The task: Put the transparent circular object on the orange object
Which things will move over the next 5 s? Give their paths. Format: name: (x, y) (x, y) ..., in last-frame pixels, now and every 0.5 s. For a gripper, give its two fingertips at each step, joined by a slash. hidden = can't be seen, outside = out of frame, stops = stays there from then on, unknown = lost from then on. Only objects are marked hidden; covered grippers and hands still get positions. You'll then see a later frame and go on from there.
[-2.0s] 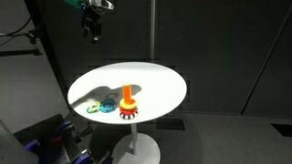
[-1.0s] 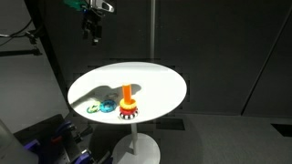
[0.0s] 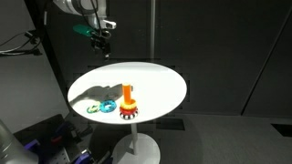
gripper: (106, 60)/(98, 56) (106, 60)/(98, 56) (106, 63)/(98, 58) (105, 72)/(95, 68) (109, 82)/(98, 79) (111, 85)/(100, 82) (112, 86)/(101, 83) (114, 91)/(104, 88) (116, 95)/(106, 92) (116, 96)/(106, 93) (117, 97)/(106, 94)

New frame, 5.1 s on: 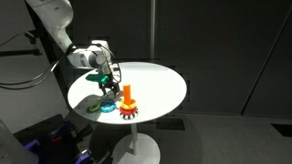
transparent ring: (112, 96) (113, 96) (115, 96) (116, 96) (117, 96) (117, 97) (117, 90) (117, 82) (118, 74) (118, 70) (118, 74)
gripper: (117, 97)/(106, 95) (116, 98)/(107, 96) (115, 96)/(112, 95) (116, 95)/(112, 94) (117, 97)/(109, 95) (115, 98)/(112, 97) (117, 91)/(114, 91) (117, 83)/(114, 82) (116, 75)/(113, 74) (116, 70)/(113, 70) (115, 76)/(113, 76)

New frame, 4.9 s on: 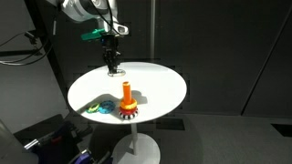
transparent ring: (117, 73) (123, 78) (126, 80) (126, 81) stops
gripper: (115, 74)/(112, 74) (121, 80)/(118, 79) (124, 81)/(122, 80) (124, 82)/(122, 80) (124, 82)/(121, 81) (124, 83)/(121, 82) (124, 83)/(121, 82) (124, 83)/(122, 82) (125, 83)/(122, 82) (125, 83)/(123, 81) (124, 83)/(121, 80)

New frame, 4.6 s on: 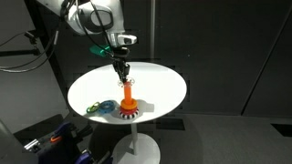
gripper: (125, 83)/(122, 81) (125, 83)/(120, 80) (126, 84)/(118, 78) (127, 83)/(119, 78) (129, 82)/(122, 77) (131, 81)/(123, 76) (129, 79)/(121, 74) (125, 78)/(117, 74) (124, 78)/(116, 73) stops

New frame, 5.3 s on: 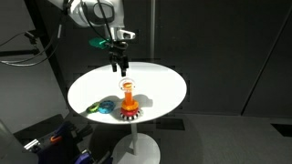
gripper: (124, 77)/(116, 72) (124, 78)/(116, 73) (123, 78)/(116, 74) (123, 79)/(115, 75) (123, 80)/(115, 75) (122, 81)/(115, 76) (122, 83)/(114, 78) (122, 83)/(114, 79) (123, 82)/(115, 77) (124, 80)/(117, 75) (127, 81)/(120, 77)

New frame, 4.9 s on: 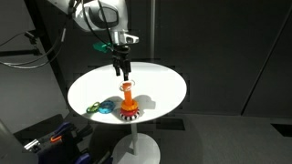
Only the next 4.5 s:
gripper: (126, 81)/(119, 76) (129, 82)/(122, 77) (131, 81)/(124, 77) (133, 81)/(126, 77) (134, 84)/(127, 80) (134, 85)/(127, 80) (133, 80)/(125, 76) (126, 77)/(119, 74) (123, 77)/(116, 74) (122, 81)/(115, 77)

